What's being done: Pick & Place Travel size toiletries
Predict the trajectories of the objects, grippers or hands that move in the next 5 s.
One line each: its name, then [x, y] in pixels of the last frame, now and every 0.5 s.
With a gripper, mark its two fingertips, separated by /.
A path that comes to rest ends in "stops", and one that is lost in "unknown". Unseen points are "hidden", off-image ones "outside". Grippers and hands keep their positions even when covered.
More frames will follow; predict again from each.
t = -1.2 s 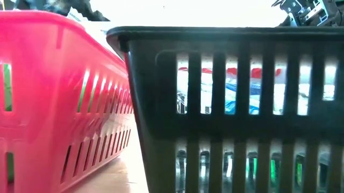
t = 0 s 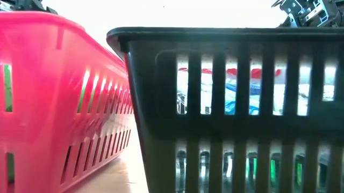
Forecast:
left gripper: [73, 31]/[46, 32] [69, 28]/[45, 31] [64, 30]/[40, 33] [58, 36]/[35, 39] [56, 43]/[35, 46] stops
right gripper: [266, 39]/[279, 44] [266, 39]/[279, 44] [266, 39]/[279, 44] [266, 39]/[279, 44] [266, 39]/[279, 44] [266, 39]/[279, 44] [264, 24]/[282, 35] [275, 18]/[286, 34] [285, 12]/[289, 32] [275, 30]/[289, 43] [296, 53]/[307, 56]

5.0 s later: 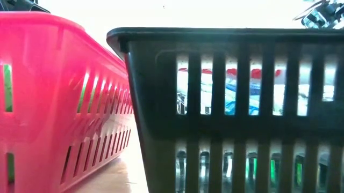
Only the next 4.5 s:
right gripper: [296, 53]/[307, 56] [300, 55]/[311, 58] [303, 56]/[314, 59] stops

